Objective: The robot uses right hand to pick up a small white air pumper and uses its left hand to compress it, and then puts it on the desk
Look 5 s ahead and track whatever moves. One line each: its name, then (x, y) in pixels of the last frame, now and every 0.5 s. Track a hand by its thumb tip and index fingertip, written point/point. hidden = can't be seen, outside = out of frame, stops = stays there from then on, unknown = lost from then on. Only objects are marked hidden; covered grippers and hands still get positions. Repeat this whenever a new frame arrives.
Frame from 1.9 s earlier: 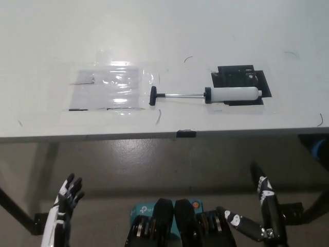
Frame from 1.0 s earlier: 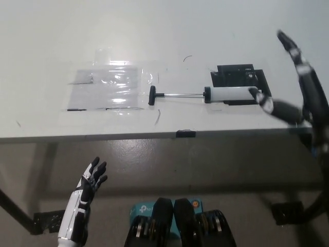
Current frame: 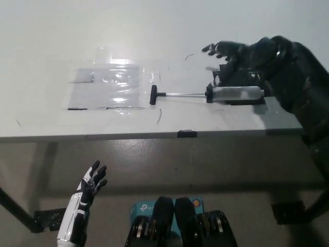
small white air pump with black T-handle: (210, 94) (210, 94) (210, 94) (210, 94) (211, 91) (213, 79) (214, 76) (210, 75) (197, 87) (180, 115) (173, 138)
left robot hand: (83, 181)/(98, 162) (77, 185)/(91, 165) (72, 188)/(86, 168) (70, 188)/(84, 168) (68, 190)/(82, 170) (66, 192)/(80, 171) (63, 195)/(77, 174) (59, 195)/(72, 174) (44, 175)/(57, 153) (37, 149)/(51, 125) (43, 126)/(56, 101)
right robot hand: (216, 85)/(203, 50) (216, 97)/(203, 63) (217, 106)/(205, 71) (221, 109)/(209, 75) (225, 104)/(213, 76) (223, 94)/(221, 70) (226, 93)/(223, 68) (225, 92)/(218, 67) (211, 100)/(200, 73) (197, 127)/(180, 100) (192, 149)/(172, 123)

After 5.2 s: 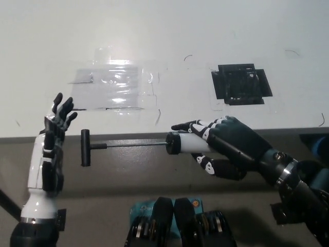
small white air pump with black T-handle: (173, 144) (171, 146) (173, 149) (169, 153) (168, 152) (176, 149) (194, 141) (226, 89) (239, 67) (241, 72) (245, 73)
left robot hand: (46, 119)/(60, 94) (68, 122)/(84, 97) (79, 123)/(95, 98) (93, 120)/(108, 96) (109, 114)/(124, 92) (110, 122)/(125, 100) (68, 141)/(82, 118) (52, 175)/(67, 153) (54, 196)/(68, 174) (56, 200)/(71, 178) (58, 199)/(73, 177)
right robot hand: (193, 154)/(172, 128) (190, 156)/(170, 130) (185, 159)/(164, 130) (173, 163)/(152, 135) (165, 163)/(145, 136) (174, 160)/(146, 133) (195, 152)/(166, 117) (229, 102)/(207, 68) (241, 78)/(231, 52) (241, 83)/(234, 61) (236, 82)/(230, 44)

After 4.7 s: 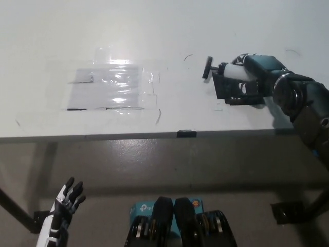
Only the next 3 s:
small white air pump with black T-handle: (242, 73) (247, 73) stops
left robot hand: (57, 200)/(72, 178) (58, 199)/(74, 177) (59, 198)/(75, 176) (60, 192)/(75, 170) (60, 185)/(75, 163) (60, 183)/(75, 163) (56, 182)/(71, 163)
right robot hand: (241, 84)/(232, 62) (232, 80)/(229, 33) (226, 114)/(238, 62) (210, 175)/(239, 117) (202, 200)/(233, 143) (206, 200)/(235, 150) (205, 199)/(233, 149)

